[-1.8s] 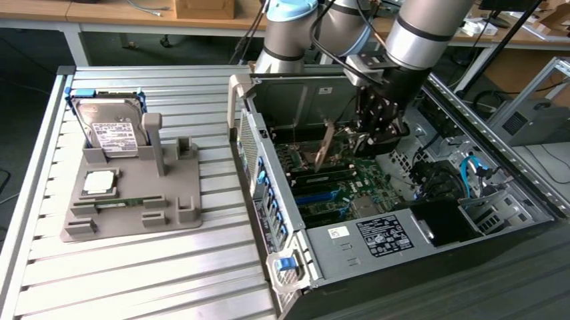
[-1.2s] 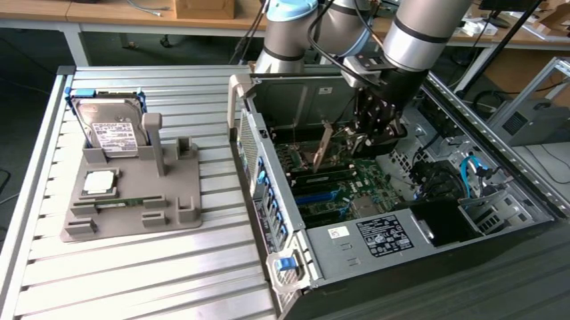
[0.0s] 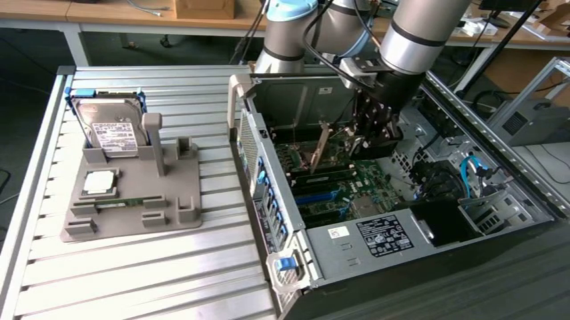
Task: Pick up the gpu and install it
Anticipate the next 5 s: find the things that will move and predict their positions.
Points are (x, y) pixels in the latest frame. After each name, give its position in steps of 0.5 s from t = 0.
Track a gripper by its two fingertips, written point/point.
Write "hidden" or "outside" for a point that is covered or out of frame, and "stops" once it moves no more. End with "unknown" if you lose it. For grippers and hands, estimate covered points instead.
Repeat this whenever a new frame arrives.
graphics card with metal bracket: (355, 146) (355, 146) (353, 148) (351, 149) (348, 151) (346, 152) (345, 153) (344, 154) (342, 155) stops
gripper: (356, 143)/(360, 151) (356, 145)/(360, 153) (355, 146)/(359, 154) (352, 147)/(356, 155) (349, 148)/(353, 156) (347, 149)/(351, 158) (346, 150)/(350, 159) (345, 151)/(349, 159) (344, 152)/(348, 160) stops

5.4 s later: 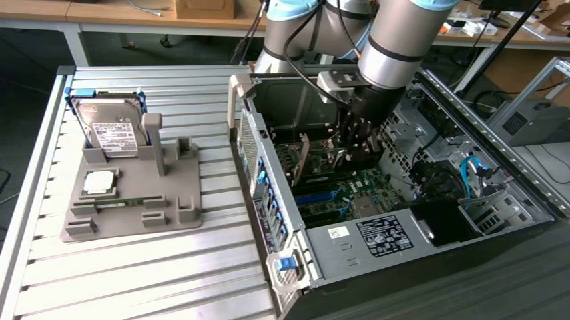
graphics card with metal bracket: (338, 157) (337, 158) (336, 159) (334, 160) (333, 162) (331, 163) (330, 164) stops
gripper: (339, 155)/(343, 163) (337, 156)/(341, 164) (336, 157)/(340, 165) (335, 158)/(339, 166) (334, 159)/(338, 167) (333, 160)/(337, 168) (331, 161)/(335, 169) stops

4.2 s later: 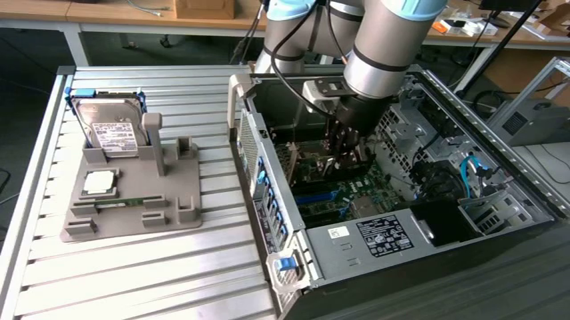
graphics card with metal bracket: (328, 165) (327, 166) (327, 167) (327, 167) (326, 168) (326, 170) (325, 173) (325, 175) (323, 177) (321, 178) (319, 179)
gripper: (329, 162)/(333, 171) (329, 163)/(333, 172) (328, 164)/(332, 172) (328, 164)/(331, 173) (327, 165)/(331, 173) (326, 166)/(330, 175) (328, 171)/(332, 180) (328, 174)/(332, 183) (325, 174)/(329, 183) stops

